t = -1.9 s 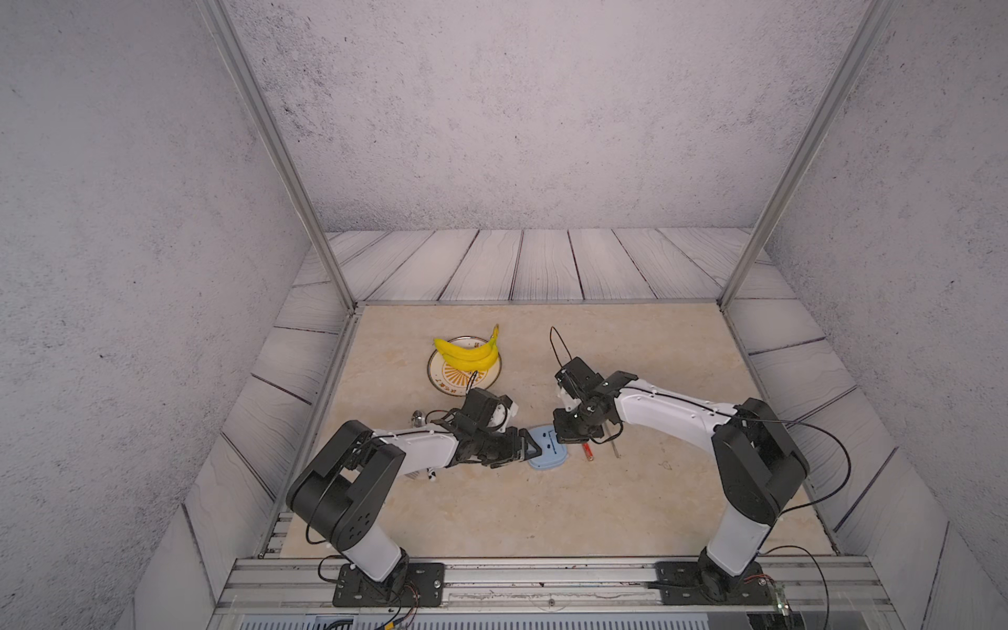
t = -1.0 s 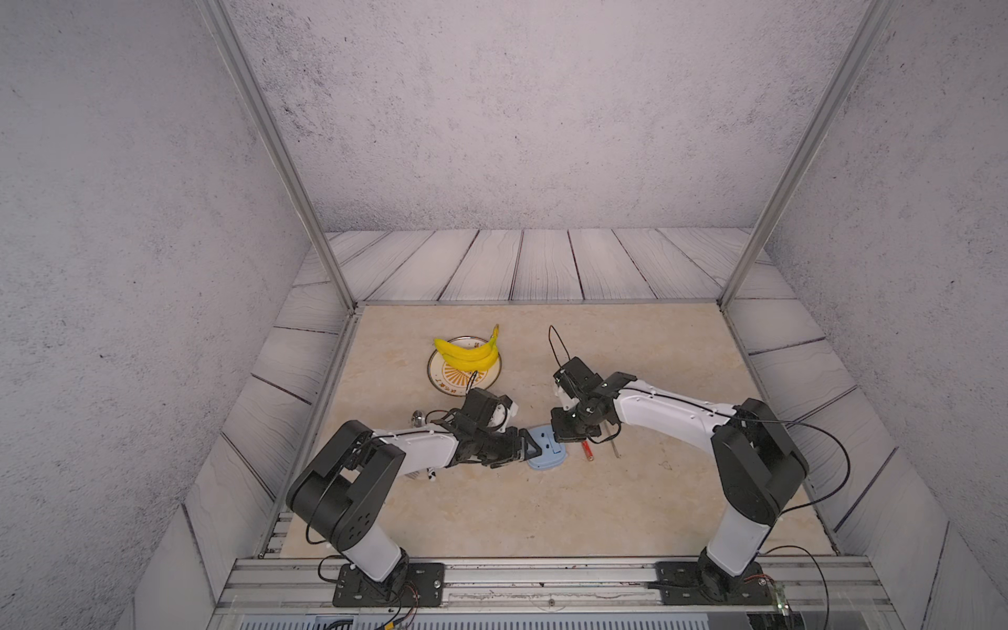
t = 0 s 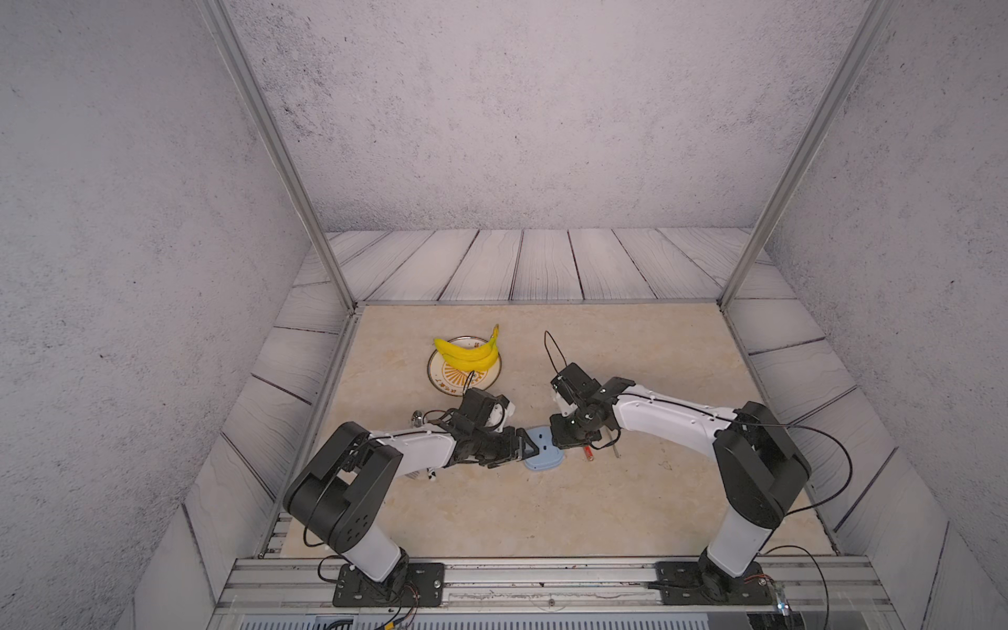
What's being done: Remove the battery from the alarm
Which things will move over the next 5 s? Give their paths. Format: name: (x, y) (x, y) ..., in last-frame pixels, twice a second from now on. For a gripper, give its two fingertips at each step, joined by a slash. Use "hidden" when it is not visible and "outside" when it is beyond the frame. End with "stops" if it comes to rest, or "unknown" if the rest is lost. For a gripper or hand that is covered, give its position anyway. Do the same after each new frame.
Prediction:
light blue alarm clock: (543, 449) (543, 449) (537, 449) (528, 450) (522, 450) (521, 450) (519, 449) (522, 446) (527, 439) (532, 432) (537, 427)
robot's left gripper: (519, 457)/(538, 451) (513, 456)/(533, 450) (499, 452)/(520, 444) (485, 449)/(505, 439) (475, 453)/(498, 440) (472, 455)/(496, 441) (470, 456)/(495, 442) (483, 451)/(503, 437) (509, 445)/(520, 436) (518, 439)/(526, 434) (524, 417)/(540, 421)
robot's right gripper: (553, 442)/(563, 441) (554, 441)/(564, 439) (543, 447)/(561, 444) (526, 466)/(548, 457) (524, 454)/(547, 422) (522, 464)/(540, 429) (517, 469)/(533, 434) (524, 471)/(540, 437) (518, 457)/(536, 423) (523, 459)/(545, 423) (574, 451)/(608, 420)

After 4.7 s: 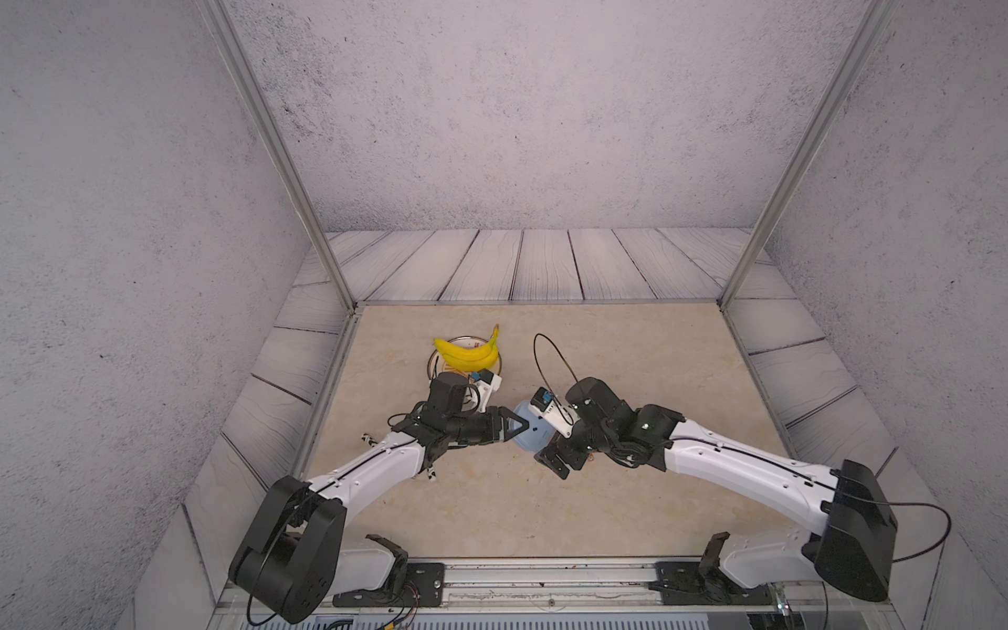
robot's left gripper: (517, 427)/(528, 425) (528, 412)/(544, 421) (531, 416)/(543, 430) (532, 420)/(554, 447) (511, 406)/(548, 430) (400, 402)/(444, 395) (356, 415)/(400, 400) (363, 405)/(404, 394) (368, 393)/(409, 384) (375, 392)/(416, 386) (382, 393)/(421, 389)
robot's right gripper: (536, 458)/(559, 422) (606, 440)/(648, 419) (637, 439)/(685, 427) (638, 439)/(686, 428) (643, 418)/(689, 416) (671, 407)/(715, 417) (666, 393)/(707, 398) (658, 383)/(697, 386) stops

